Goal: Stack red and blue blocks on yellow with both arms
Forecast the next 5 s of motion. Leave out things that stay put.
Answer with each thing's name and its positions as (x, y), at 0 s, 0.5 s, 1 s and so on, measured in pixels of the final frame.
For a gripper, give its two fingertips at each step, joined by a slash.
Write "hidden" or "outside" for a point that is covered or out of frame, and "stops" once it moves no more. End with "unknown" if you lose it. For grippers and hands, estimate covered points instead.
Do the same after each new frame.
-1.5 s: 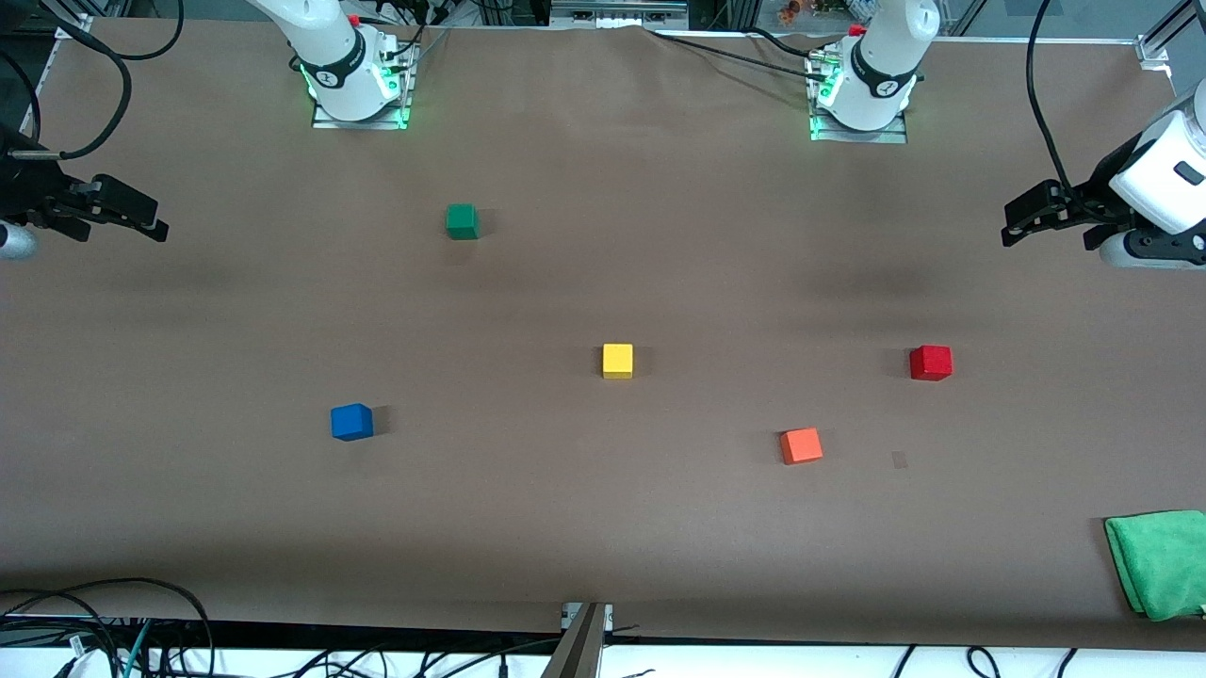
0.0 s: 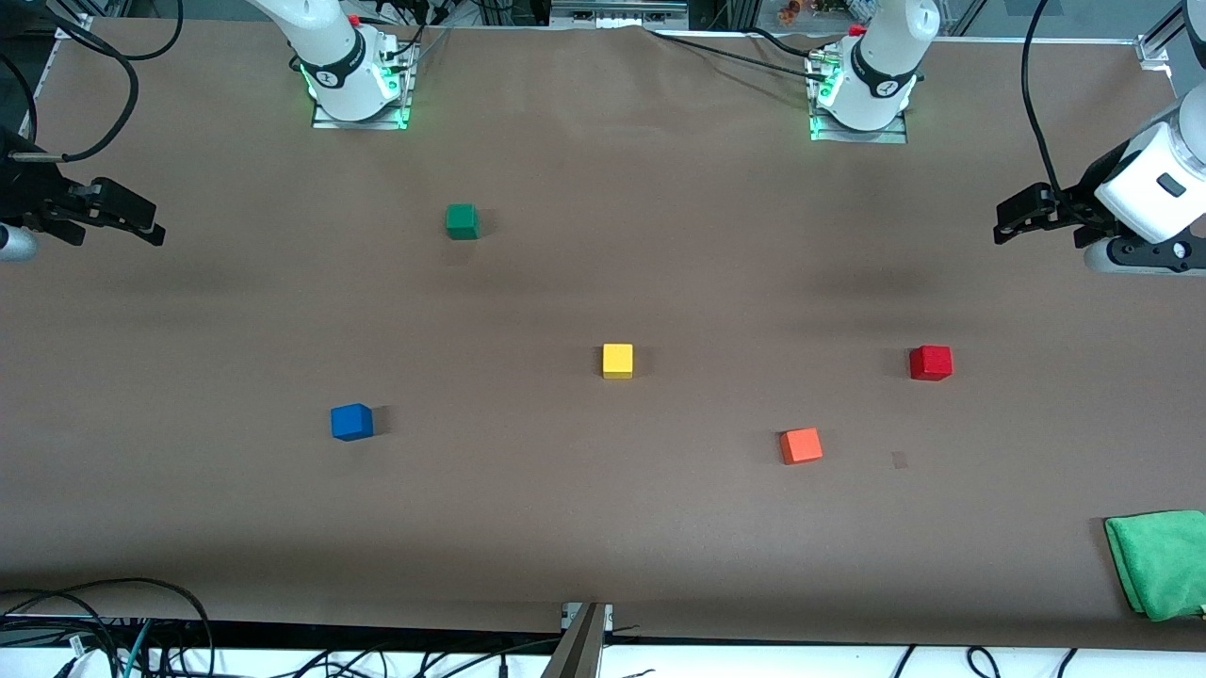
robot's left gripper: (998, 236)/(1072, 239) (997, 235)/(1071, 238) (991, 240)/(1063, 243) (952, 292)/(1016, 294) (949, 303)/(1008, 307) (977, 320)/(1035, 323) (942, 334)/(996, 339) (927, 342)/(979, 347) (923, 351)/(973, 356) (920, 353)/(970, 359) (907, 360)/(956, 365)

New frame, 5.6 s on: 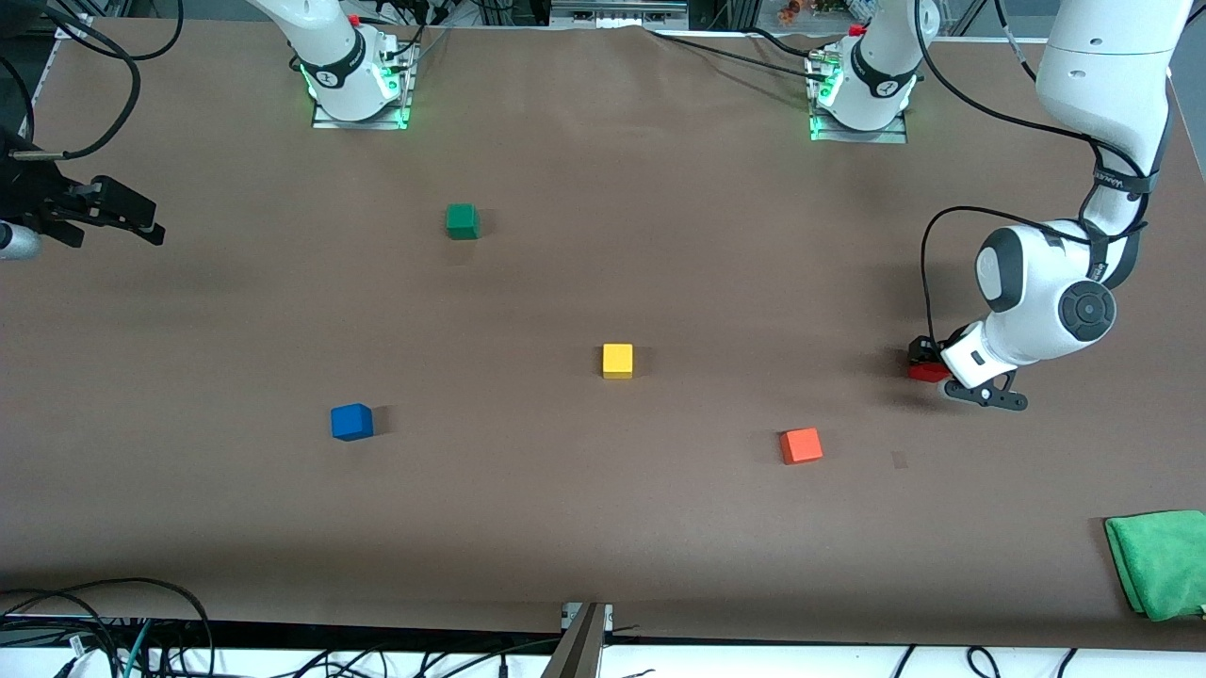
red block: (931, 363) (929, 361) (939, 352) (863, 345) (781, 339) (682, 330) (636, 333) (632, 342) (631, 348) stops
robot's left gripper: (913, 361)/(946, 368) (916, 358)/(944, 366) (938, 348)/(967, 356) (848, 347)/(876, 348) (773, 341)/(803, 338) (662, 324)/(691, 317) (621, 331)/(649, 322) (620, 340)/(648, 331) (622, 351)/(651, 342) (624, 353)/(654, 346) (612, 341)/(641, 334)
robot's right gripper: (83, 240)/(158, 238) (83, 240)/(158, 238) (83, 240)/(158, 238) (83, 240)/(158, 238) (83, 240)/(157, 238) (78, 240)/(153, 238) (66, 246)/(140, 246) (68, 252)/(142, 252) (78, 265)/(151, 265) (90, 275)/(162, 275) (148, 296)/(215, 294)

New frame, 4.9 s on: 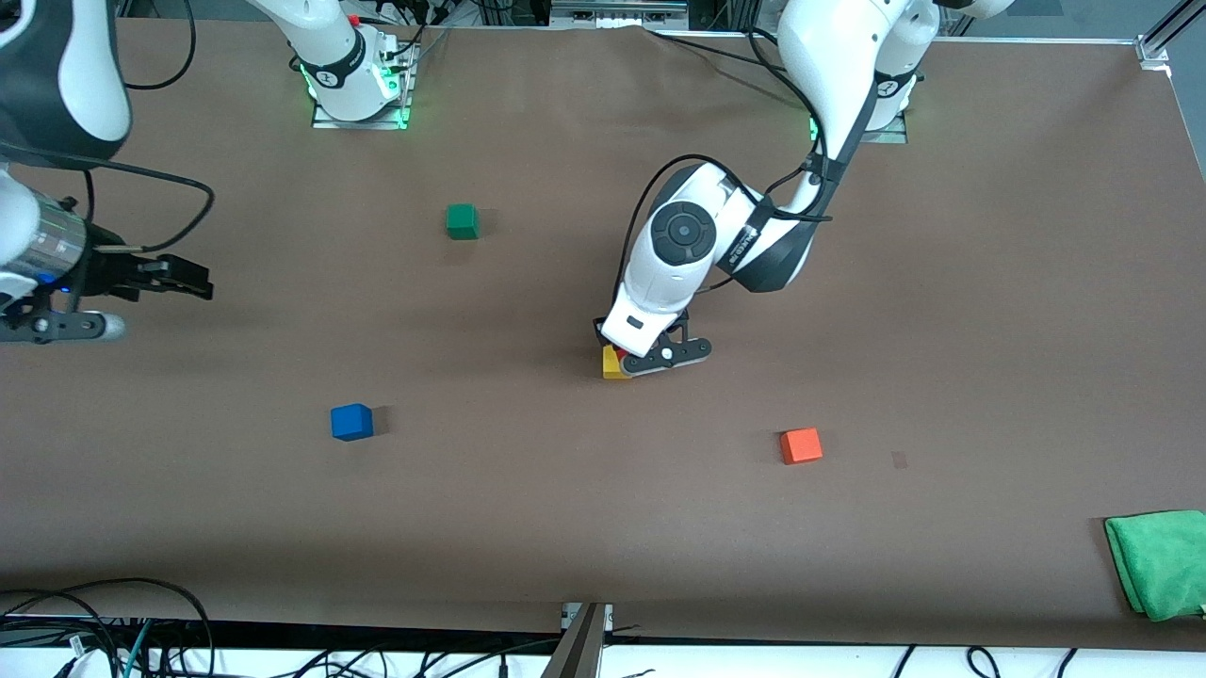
blue block: (352, 422) (352, 422) (352, 422) (352, 422) (352, 422) (352, 422) (351, 423) (349, 425) (320, 412) (273, 374) (230, 338)
robot's right gripper: (139, 293)/(207, 292) (183, 341)/(248, 333) (241, 388)/(299, 379) (295, 420)/(348, 409) (308, 430)/(360, 419) (313, 430)/(364, 418) (319, 429)/(362, 419) (330, 428)/(360, 421) (313, 431)/(344, 424) (252, 380)/(288, 373) (200, 336)/(238, 329)

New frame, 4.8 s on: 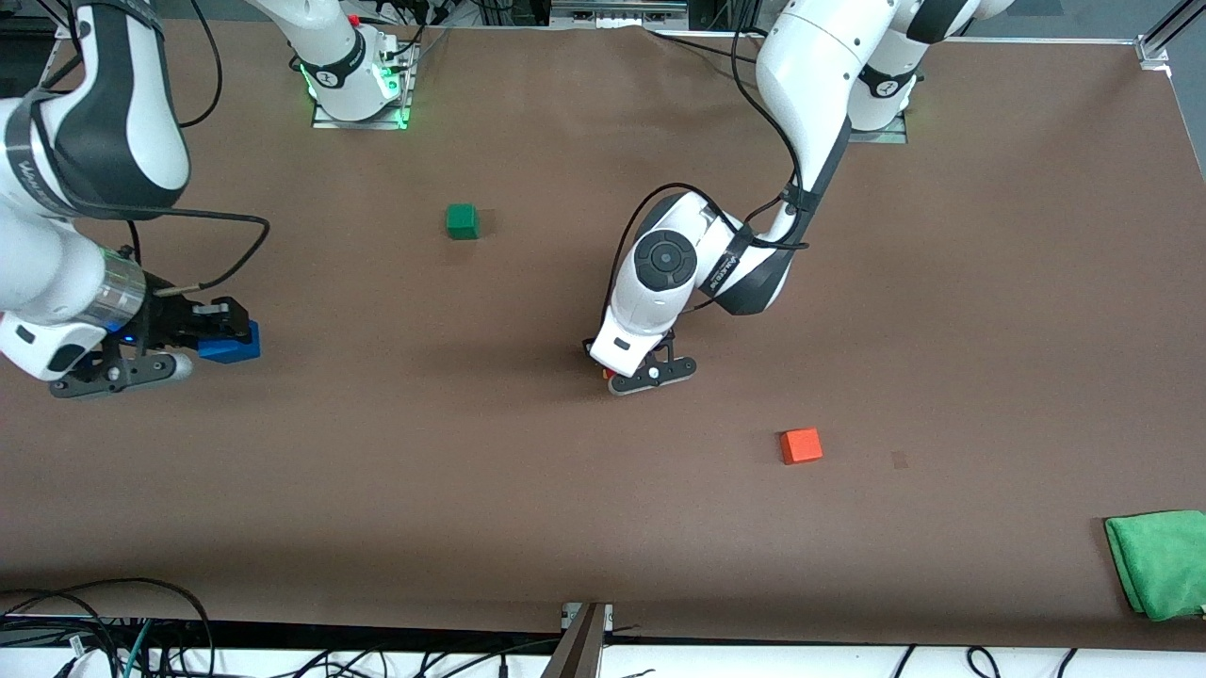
blue block: (230, 341) (230, 332) (232, 333) (234, 333) (235, 333) (279, 342) (327, 351) (431, 347) (556, 338) (617, 333) (618, 342)
robot's left gripper: (603, 361)/(633, 355) (603, 362)/(632, 355) (600, 361)/(635, 353) (593, 362)/(643, 352) (555, 364)/(610, 356) (629, 350)/(691, 356) (757, 333)/(824, 355) (885, 329)/(959, 348) (984, 333)/(1059, 350) (997, 357)/(1068, 370) (1010, 316)/(1084, 329)
robot's right gripper: (207, 343)/(246, 336) (208, 335)/(245, 327) (210, 335)/(248, 328) (211, 335)/(249, 328) (211, 336)/(249, 328) (218, 336)/(256, 329) (276, 346)/(314, 341) (418, 375)/(454, 375) (535, 350)/(569, 351) (594, 337)/(627, 338) (600, 343)/(632, 343)

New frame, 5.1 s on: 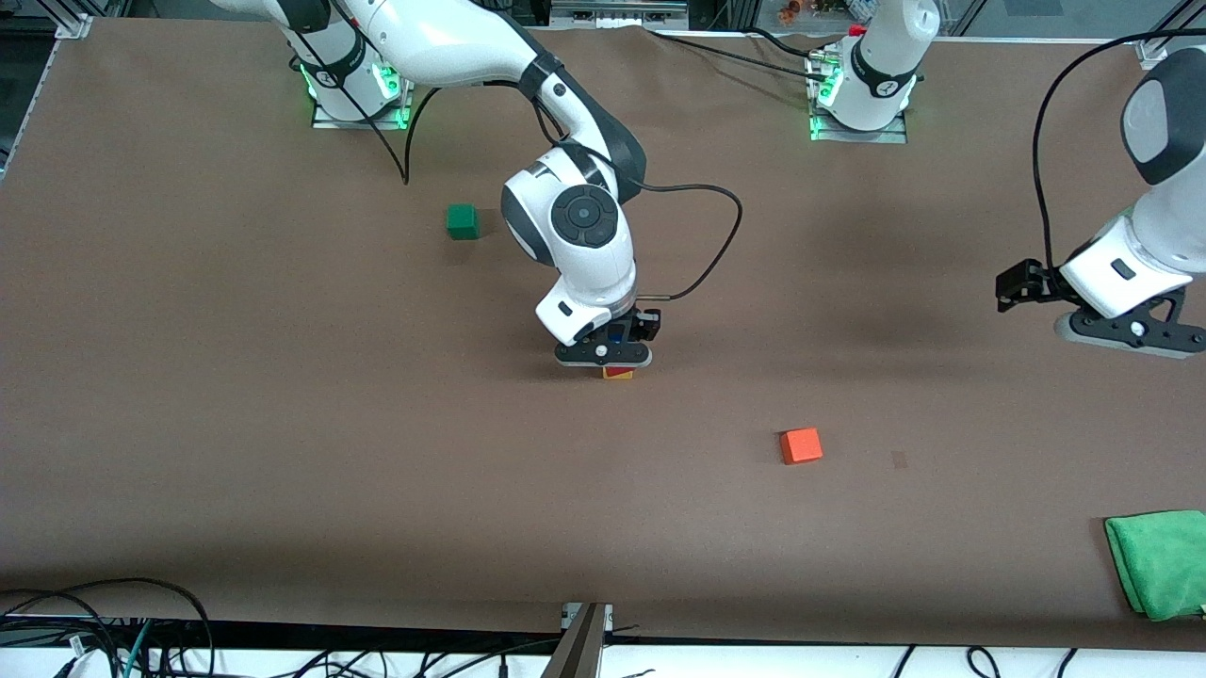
robot's left gripper: (1002, 306)/(1075, 317) (981, 294)/(1051, 304) (982, 295)/(1053, 305) (1000, 296)/(1071, 302) (1004, 297)/(1074, 301) stops
robot's right gripper: (600, 343)/(633, 343) (601, 344)/(633, 345) (590, 345)/(645, 347) (530, 344)/(591, 353) (348, 343)/(409, 366) (199, 260)/(260, 281) (135, 235)/(201, 252) stops

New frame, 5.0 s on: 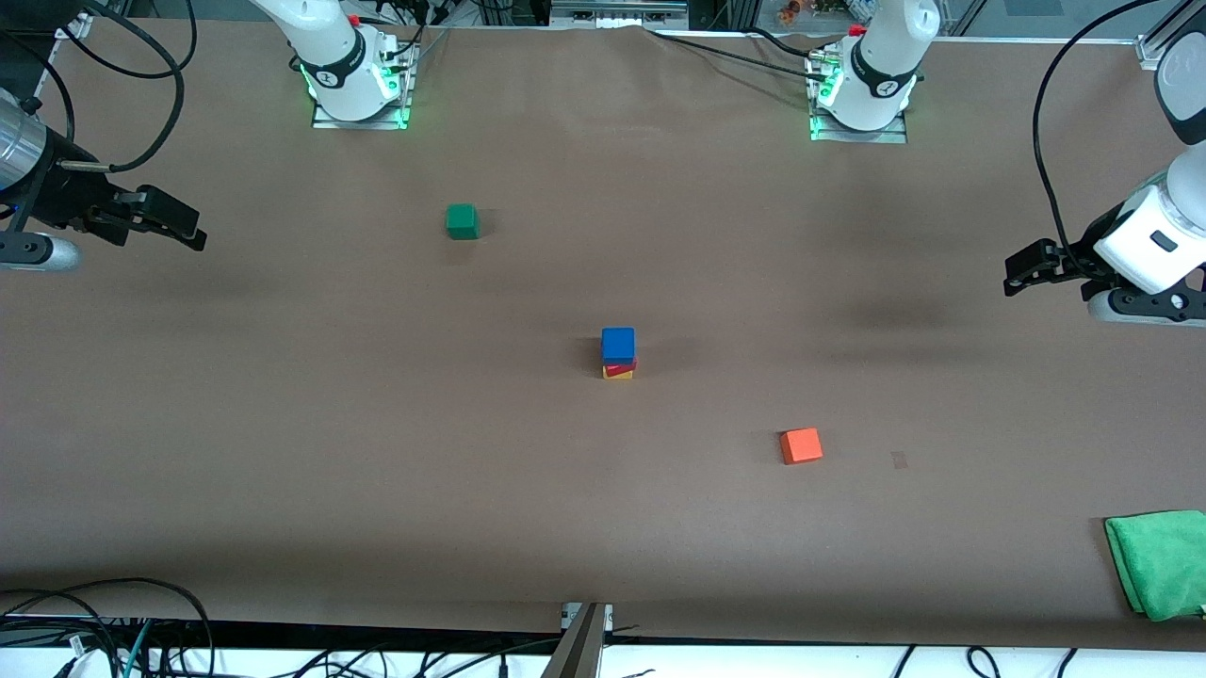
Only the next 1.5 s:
robot's left gripper: (1008, 289)/(1079, 293) (987, 289)/(1058, 293) (975, 279)/(1048, 282) (1004, 260)/(1081, 263)

